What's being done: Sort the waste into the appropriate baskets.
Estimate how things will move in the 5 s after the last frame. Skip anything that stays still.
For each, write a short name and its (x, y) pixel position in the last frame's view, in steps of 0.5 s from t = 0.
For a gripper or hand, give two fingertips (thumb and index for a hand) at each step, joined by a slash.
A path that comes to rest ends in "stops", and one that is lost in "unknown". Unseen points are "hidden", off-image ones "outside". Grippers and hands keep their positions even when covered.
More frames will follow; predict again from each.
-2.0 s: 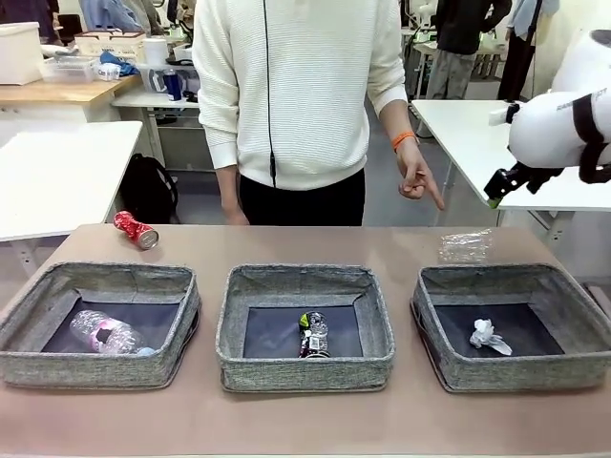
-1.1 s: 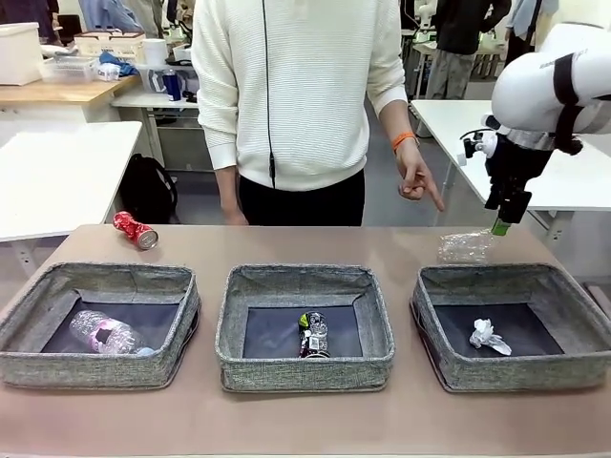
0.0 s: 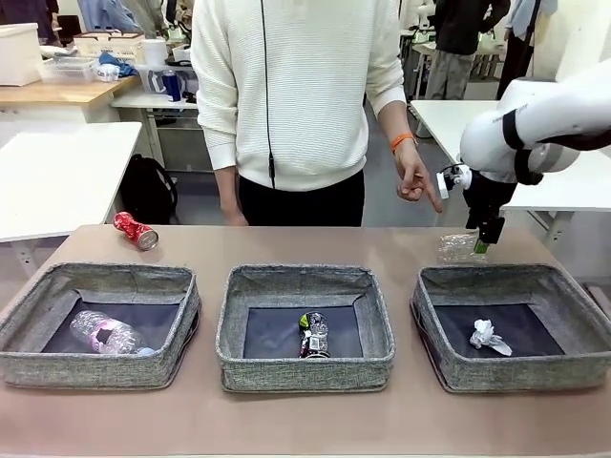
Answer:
clear plastic cup: (466, 247) (466, 247) (466, 248) (466, 248) (467, 247) (476, 235) (508, 197) (516, 198) (484, 176) (418, 136) (337, 92)
hand on the left: (247, 232)/(240, 244) (248, 232)/(240, 244) (247, 232)/(240, 244) (246, 232)/(239, 244) (246, 232)/(238, 244) (244, 232)/(237, 244) (238, 233)/(230, 245) (224, 233)/(218, 246) (216, 233)/(210, 247) (215, 234)/(209, 247) (229, 233)/(223, 247)
hand on the right: (403, 192)/(440, 212) (402, 192)/(439, 212) (401, 192)/(439, 212) (401, 192)/(438, 212) (401, 192)/(438, 212) (398, 192)/(429, 210) (379, 199)/(385, 209) (348, 224)/(356, 235) (335, 234)/(343, 246) (335, 234)/(344, 246) (345, 234)/(352, 247)
robot's right gripper: (474, 226)/(480, 248) (470, 237)/(477, 259) (470, 243)/(475, 260) (471, 249)/(473, 254) (474, 248)/(474, 250) (480, 241)/(480, 243) (522, 192)/(520, 194) (528, 200)/(526, 201) (485, 190)/(482, 191) (404, 133)/(399, 134) (327, 91)/(321, 91)

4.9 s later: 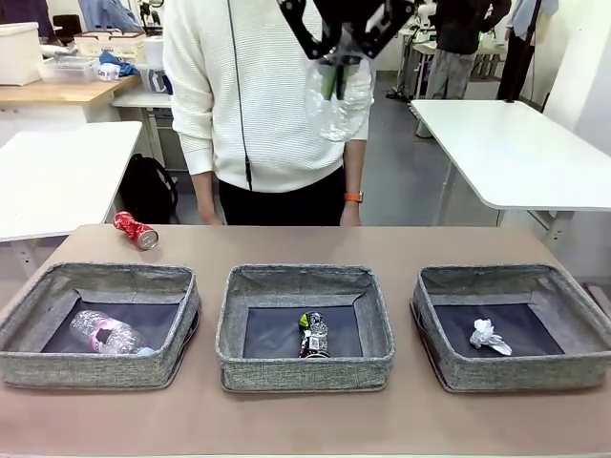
clear plastic cup: (339, 97) (330, 73) (329, 73) (329, 73) (328, 73) (328, 73) (328, 73) (328, 73) (328, 73) (328, 73) (297, 113)
hand on the left: (223, 234)/(218, 247) (250, 232)/(244, 244) (252, 232)/(246, 244) (254, 232)/(248, 244) (255, 232)/(248, 244) (256, 227)/(250, 240) (251, 205)/(246, 213) (211, 207)/(171, 217) (203, 207)/(155, 218) (201, 209)/(152, 219) (200, 209)/(151, 220)
hand on the right: (341, 235)/(348, 247) (361, 232)/(367, 246) stops
robot's right gripper: (335, 96)/(329, 96) (326, 76)/(320, 76) (324, 76)/(318, 76) (324, 76)/(318, 76) (324, 76)/(318, 76) (324, 76)/(318, 76) (324, 76)/(318, 76) (324, 76)/(318, 76) (324, 76)/(318, 76) (324, 76)/(318, 76) (293, 112)/(288, 112)

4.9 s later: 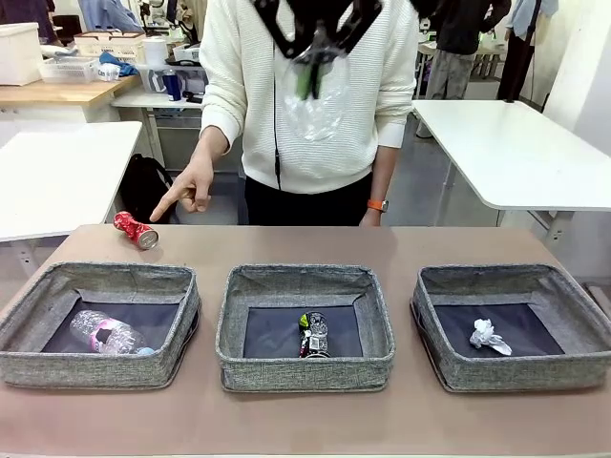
clear plastic cup: (316, 94) (219, 190) (160, 256) (138, 272) (117, 286) (133, 297) (157, 304) stops
hand on the left: (200, 209)/(151, 220) (200, 209)/(151, 220) (200, 209)/(152, 220) outside outside outside outside (234, 231)/(228, 243) (229, 231)/(222, 244) stops
hand on the right: (359, 230)/(365, 245) (358, 230)/(364, 245) (358, 230)/(364, 245) (358, 229)/(363, 245) (358, 229)/(364, 245) (359, 230)/(365, 245) (353, 229)/(359, 244) (338, 230)/(345, 244) (329, 231)/(336, 245) (330, 231)/(338, 245) (336, 231)/(343, 245)
robot's left gripper: outside outside outside outside outside outside outside outside outside (33, 171)/(43, 238) (62, 136)/(78, 202)
robot's right gripper: (307, 99)/(302, 99) (228, 172)/(223, 172) (163, 266)/(159, 267) (147, 265)/(143, 267) (125, 273)/(101, 284) (126, 268)/(99, 280) (148, 249)/(101, 269) (235, 229)/(184, 241) (307, 247)/(254, 254) (356, 207)/(326, 164) (503, 221)/(513, 149)

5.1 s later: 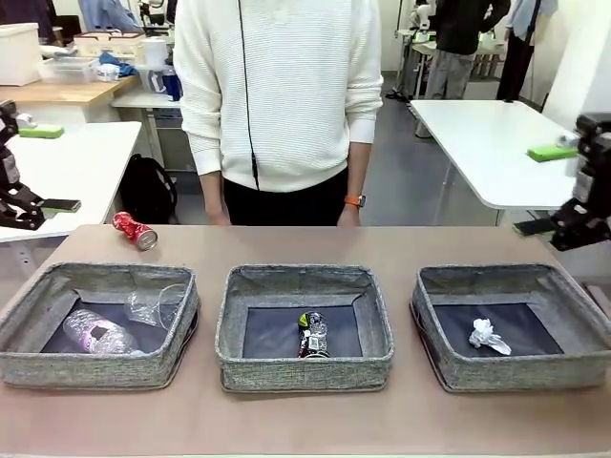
hand on the left: (231, 232)/(224, 245) (258, 231)/(251, 245) (272, 230)/(265, 244) (268, 224)/(257, 238) (239, 203)/(217, 214) (210, 183)/(177, 190) (200, 181)/(161, 189) (199, 182)/(158, 191) stops
hand on the right: (337, 231)/(345, 245) (361, 230)/(367, 245) (375, 231)/(381, 246) (377, 232)/(383, 247) (367, 231)/(373, 246) (357, 230)/(363, 245) stops
robot's left gripper: (64, 139)/(79, 204) (67, 144)/(80, 210) (66, 144)/(80, 210) (66, 144)/(80, 210) (66, 144)/(80, 210) (66, 144)/(80, 210) (63, 140)/(78, 205) (91, 165)/(75, 212) (124, 212)/(82, 236) (124, 209)/(82, 233) (145, 206)/(110, 230)
robot's right gripper: (523, 230)/(536, 161) (530, 240)/(543, 176) stops

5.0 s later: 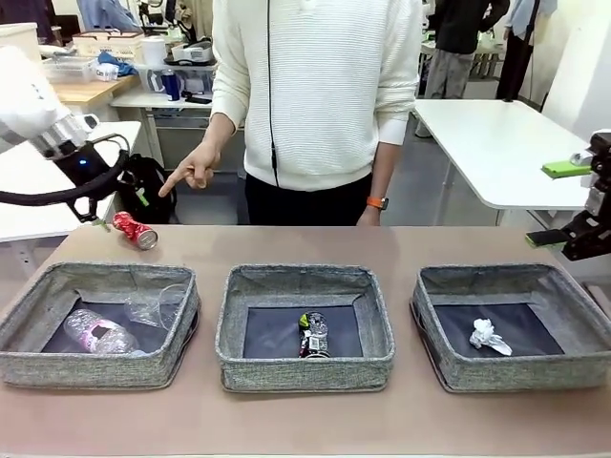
crushed red can: (136, 231) (136, 231) (136, 231) (136, 231) (132, 233) (130, 234) (118, 216) (80, 196) (46, 214) (85, 217) (194, 178)
hand on the left: (200, 185)/(159, 196) (201, 185)/(161, 195) (201, 185)/(162, 196) (202, 185)/(163, 196) (202, 186)/(163, 197) (200, 187)/(161, 198) (196, 189)/(162, 201) (212, 208)/(197, 218) (224, 226)/(218, 236) (222, 230)/(216, 243) (225, 231)/(218, 244)
hand on the right: (356, 229)/(362, 244) (356, 229)/(362, 244) (357, 229)/(363, 244) (357, 229)/(363, 244) (356, 229)/(362, 244) (355, 229)/(360, 244) (348, 229)/(354, 244) (335, 229)/(341, 244) (327, 228)/(333, 243) (326, 228)/(333, 243) (331, 229)/(338, 244)
robot's left gripper: (145, 206)/(110, 230) (143, 211)/(111, 232) (144, 222)/(112, 241) (140, 229)/(117, 242) (131, 235)/(122, 239) (132, 235)/(122, 240) (130, 233)/(120, 238) (95, 180)/(81, 186) (66, 236)/(49, 242) (82, 228)/(64, 234) (226, 180)/(207, 185)

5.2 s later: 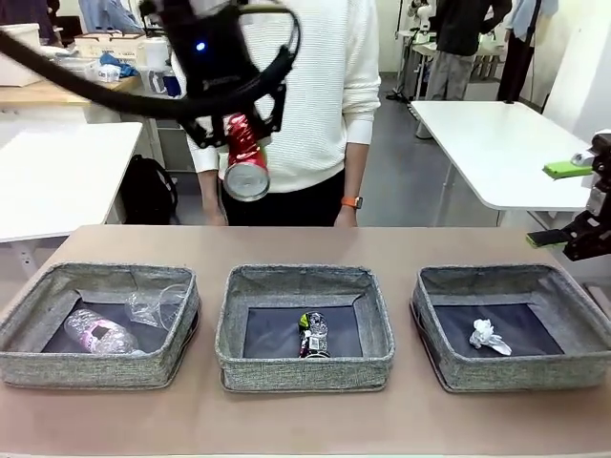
crushed red can: (245, 157) (287, 104) (301, 80) (303, 80) (303, 80) (303, 80) (303, 80) (303, 80) (304, 90) (303, 156) (280, 260)
hand on the left: (227, 232)/(221, 244) (246, 231)/(239, 244) (255, 231)/(247, 244) (257, 231)/(250, 244) (265, 228)/(256, 242) (283, 220)/(271, 236) (302, 212)/(286, 229) (303, 213)/(285, 230) stops
hand on the right: (334, 229)/(341, 244) (350, 229)/(356, 244) (357, 229)/(363, 245) stops
robot's left gripper: (265, 159)/(245, 163) (311, 108)/(289, 111) (325, 88)/(302, 92) (326, 89)/(304, 93) (326, 89)/(304, 93) (326, 89)/(304, 93) (326, 89)/(304, 93) (326, 89)/(304, 93) (327, 89)/(304, 93) (327, 163)/(307, 165) (293, 254)/(275, 254)

